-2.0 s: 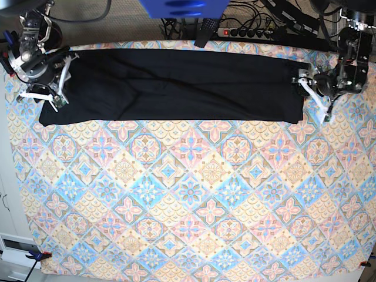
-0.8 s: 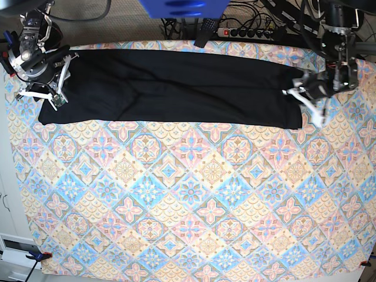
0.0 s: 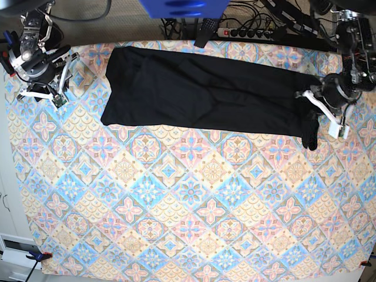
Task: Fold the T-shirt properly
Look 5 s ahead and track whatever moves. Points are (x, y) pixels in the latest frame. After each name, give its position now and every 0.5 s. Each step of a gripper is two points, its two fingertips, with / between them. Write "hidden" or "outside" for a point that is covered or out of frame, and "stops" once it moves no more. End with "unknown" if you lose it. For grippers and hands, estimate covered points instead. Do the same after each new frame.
black T-shirt: (204, 93) (197, 93) (197, 93) (198, 93) (200, 93) (200, 93) (200, 93) (174, 99) (148, 106) (152, 106) (173, 104)
robot's left gripper: (307, 110)/(305, 110) (258, 96)/(256, 96) (267, 97)/(251, 95) (323, 113)/(304, 115) (324, 113)/(305, 115) (318, 107)/(301, 109) (318, 107)/(301, 109) (319, 108)/(301, 110) (319, 108)/(302, 110) (319, 107)/(301, 110) (310, 105)/(299, 107)
robot's right gripper: (62, 82)/(52, 89) (62, 82)/(51, 89) (62, 82)/(50, 90) (84, 83)/(71, 92) (99, 76)/(83, 83) (124, 72)/(108, 78) (134, 81)/(120, 85) (140, 78)/(137, 79) (81, 101)/(80, 101) (97, 106)/(96, 107) (168, 110)/(167, 111)

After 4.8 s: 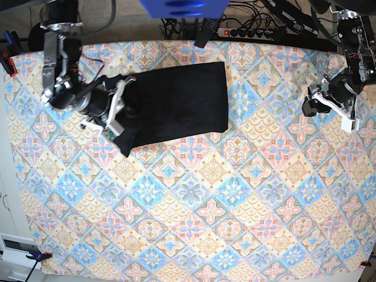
black T-shirt: (167, 104) (183, 105) (186, 105) (188, 104) (190, 103) (190, 103) (190, 103) (190, 103) (190, 103) (189, 105) (186, 116)
robot's left gripper: (313, 107)/(301, 109) (306, 101)/(295, 102) (307, 103)/(296, 105) (307, 103)/(296, 104) (285, 96)/(272, 94) (285, 94)/(272, 92) (285, 96)/(272, 95) (276, 87)/(263, 84) (212, 66)/(211, 65) (213, 65)/(213, 64) (217, 98)/(216, 98)
robot's right gripper: (140, 104)/(139, 106) (183, 103)/(182, 105) (205, 82)/(201, 98) (218, 89)/(216, 105) (186, 122)/(179, 138) (164, 119)/(159, 126) (165, 107)/(162, 114) (175, 126)/(172, 134) (169, 150)/(167, 153) (174, 134)/(173, 136) (134, 115)/(134, 118)

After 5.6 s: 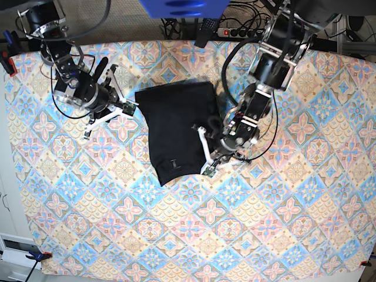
black T-shirt: (182, 130) (180, 133) (180, 133) (180, 132) (155, 136) (117, 142) (96, 148) (93, 149) stops
robot's left gripper: (206, 151)/(205, 151) (216, 167)/(215, 167) (302, 149)/(302, 149) (299, 143)/(298, 143) (300, 144)/(299, 144) (297, 145)/(296, 145) (297, 141)/(296, 141) (286, 79)/(285, 79) (280, 30)/(279, 30) (276, 2)/(275, 2) outside
robot's right gripper: (112, 108)/(111, 110) (132, 103)/(130, 105) (192, 123)/(191, 125) (214, 107)/(213, 108) (190, 113)/(188, 115) (136, 123)/(135, 124) (114, 129)/(112, 131) (70, 103)/(68, 104) (43, 25)/(41, 26) outside outside

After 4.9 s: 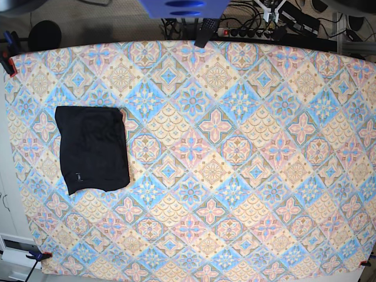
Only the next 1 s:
robot's left gripper: outside (250, 4)/(249, 4) (251, 11)/(250, 11)

